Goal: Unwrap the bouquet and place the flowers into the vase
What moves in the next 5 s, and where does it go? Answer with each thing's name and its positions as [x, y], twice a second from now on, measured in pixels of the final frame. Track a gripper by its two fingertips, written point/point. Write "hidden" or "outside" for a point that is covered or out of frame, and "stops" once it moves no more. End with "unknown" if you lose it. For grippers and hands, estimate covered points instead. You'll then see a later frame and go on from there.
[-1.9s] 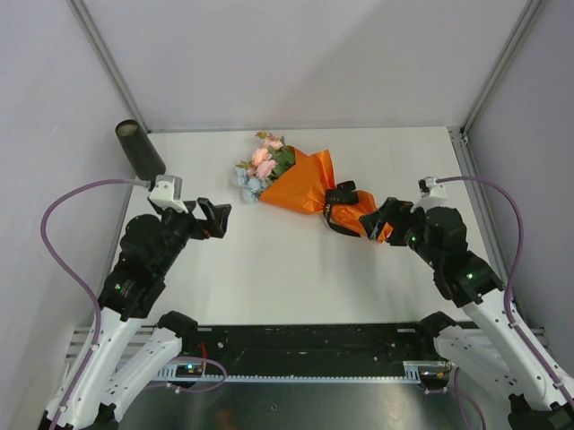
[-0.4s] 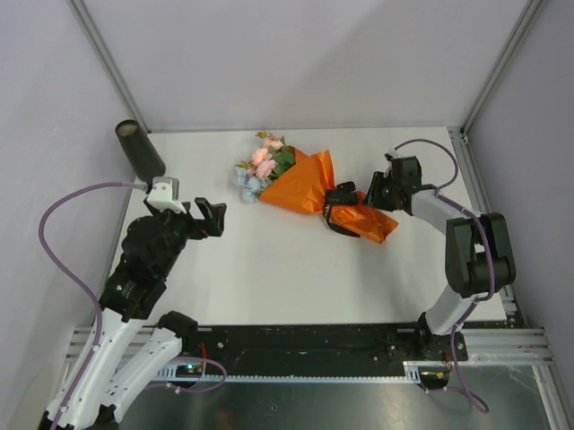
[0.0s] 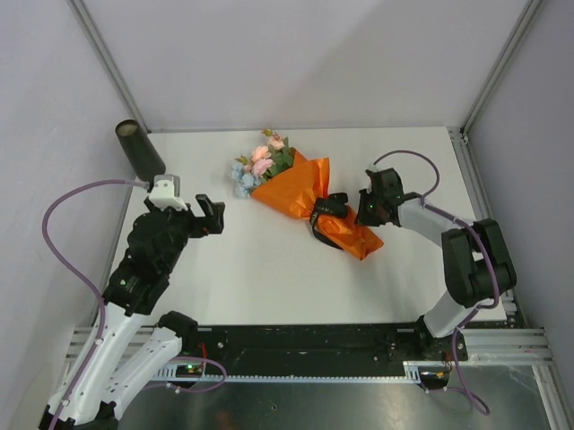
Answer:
pink and blue flowers: [269, 170] [273, 173] [273, 173] [273, 173] [273, 173] [273, 173] [273, 175] [275, 177] stops
orange wrapping paper: [313, 202] [317, 206] [317, 206] [317, 206] [317, 205] [316, 207] [306, 217] [300, 226] [300, 230] [301, 233] [303, 235]
black ribbon: [328, 216] [331, 221] [331, 221] [332, 220] [333, 219] [331, 222] [318, 238] [308, 247] stops
robot's left gripper: [190, 204]/[223, 203] [189, 205]/[222, 203] [186, 204]/[219, 202] [186, 204]/[219, 202] [187, 205]/[220, 202] [196, 206]/[227, 205] [226, 224]/[251, 217] [249, 236]/[269, 227] [265, 235]/[286, 229] [273, 235]/[294, 229] [275, 235]/[293, 231]
robot's right gripper: [357, 222]/[358, 222] [336, 217]/[347, 218] [309, 226]/[319, 226] [309, 231]/[318, 231] [312, 235]/[322, 235] [316, 233]/[316, 233] [303, 245]/[303, 245] [297, 251]/[297, 251] stops

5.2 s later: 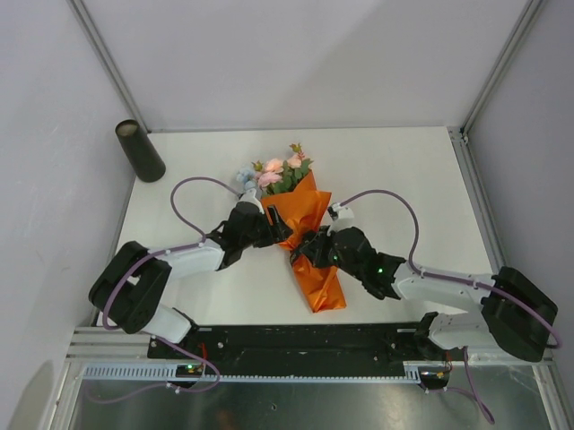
black ribbon: [309, 248] [317, 242] [325, 237] [335, 229] [341, 222] [342, 230] [343, 240] [343, 239] [341, 238] [339, 235] [337, 234]
robot's left gripper: [275, 235]/[292, 231] [276, 238]/[291, 234] [274, 239]/[290, 235] [273, 237]/[289, 233] [272, 235]/[289, 230] [271, 206]/[293, 204] [235, 217]/[263, 224] [216, 225]/[246, 233] [212, 224]/[243, 231] [205, 230]/[238, 233] [207, 230]/[239, 232]
robot's right gripper: [301, 248]/[301, 248] [318, 233]/[318, 233] [355, 209]/[355, 209] [380, 182]/[380, 182] [401, 158]/[401, 158] [366, 192]/[380, 197] [322, 233]/[333, 232] [323, 242]/[329, 242] [318, 222]/[318, 222] [285, 245]/[285, 245] [285, 224]/[285, 224]

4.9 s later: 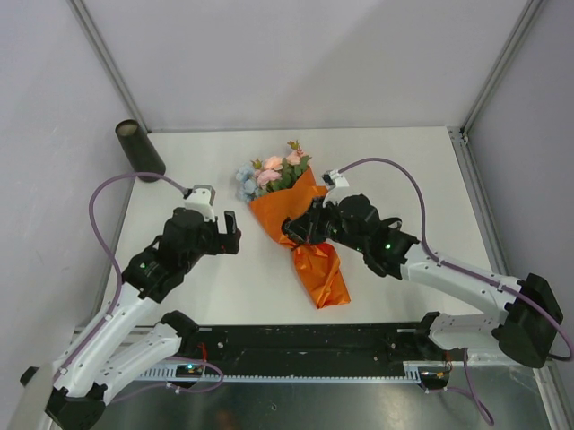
black ribbon: [338, 233] [331, 238] [319, 245] stops
robot's left gripper: [207, 229]/[239, 232] [208, 230]/[240, 232] [228, 234]/[257, 234] [250, 226]/[275, 219] [262, 229]/[282, 220] [258, 235]/[277, 226] [260, 232]/[278, 222] [265, 235]/[281, 225] [271, 235]/[279, 229] stops
robot's right gripper: [287, 225]/[287, 225] [270, 227]/[276, 227] [301, 232]/[313, 230] [308, 229]/[319, 230] [294, 242]/[301, 234] [292, 252]/[296, 240] [294, 246]/[297, 238] [294, 241]/[294, 241] [293, 240]/[293, 240] [297, 236]/[298, 231] [300, 251]/[301, 242]

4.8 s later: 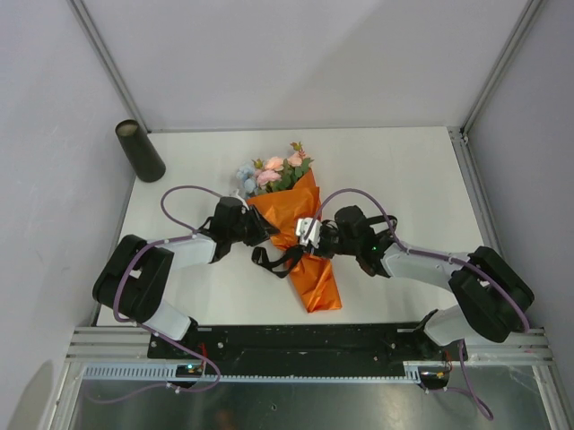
black ribbon: [319, 245] [319, 244] [319, 243] [319, 237] [318, 235] [311, 239] [328, 223] [346, 205] [368, 184] [407, 152] [446, 112]
robot's right gripper: [302, 247]/[304, 238] [298, 249]/[299, 241] [298, 242]/[298, 241] [297, 230]/[297, 230] [301, 226]/[301, 226] [309, 210]/[309, 209] [327, 201]/[327, 201] [364, 160]/[364, 160] [433, 92]/[433, 92] [493, 33]/[493, 33] outside

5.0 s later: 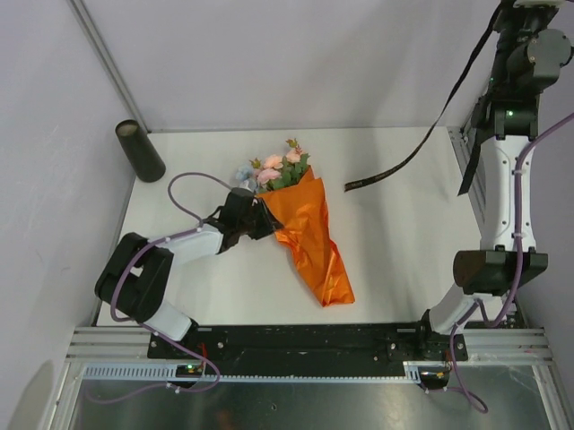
orange wrapping paper: [306, 232] [306, 232] [306, 232] [306, 232] [306, 232] [306, 232] [306, 232] [306, 232] [307, 229] [311, 219] [312, 215]
black ribbon: [448, 109] [428, 120] [411, 154] [408, 163] [407, 173] stops
robot's left gripper: [277, 229]/[283, 226] [272, 213]/[284, 208] [246, 214]/[271, 212] [216, 222]/[245, 226] [190, 222]/[223, 222] [183, 222]/[217, 220] [183, 222]/[216, 220] [214, 227]/[243, 225] [260, 233]/[278, 227] [275, 222]/[286, 218] [267, 204]/[286, 199]
robot's right gripper: outside [483, 1]/[483, 1] [446, 92]/[446, 92] [426, 138]/[428, 140] [423, 159]/[434, 173] [393, 155]/[405, 166] [329, 204]/[342, 208] [322, 211]/[334, 212] [320, 214]/[323, 214] [324, 201]/[324, 201] [325, 191]/[326, 191]

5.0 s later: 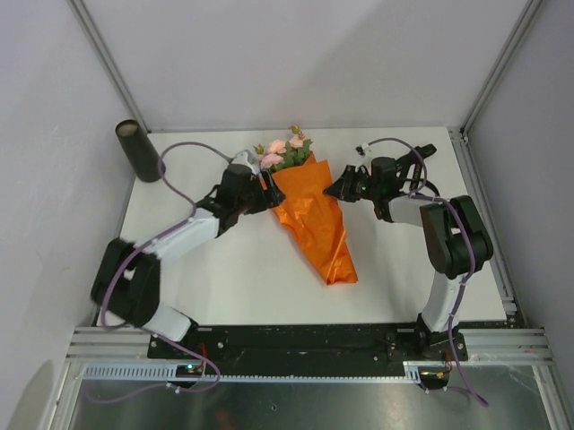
orange wrapping paper: [312, 215] [307, 213] [303, 220] [298, 225] [294, 230] [289, 234] [282, 237] stops
robot's left gripper: [264, 202]/[284, 196] [224, 202]/[253, 201] [188, 216]/[221, 213] [184, 217]/[218, 213] [196, 219]/[229, 218] [197, 219]/[230, 218] [200, 220]/[232, 218] [207, 225]/[237, 218] [229, 234]/[249, 226] [256, 248]/[256, 248] [247, 254]/[247, 254]
robot's right gripper: [325, 191]/[326, 191] [301, 198]/[308, 197] [267, 229]/[276, 224] [251, 257]/[263, 248] [251, 253]/[263, 244] [257, 256]/[264, 251] [259, 276]/[265, 271] [260, 274]/[269, 267] [273, 243]/[292, 231] [297, 233]/[317, 221] [304, 231]/[309, 229]

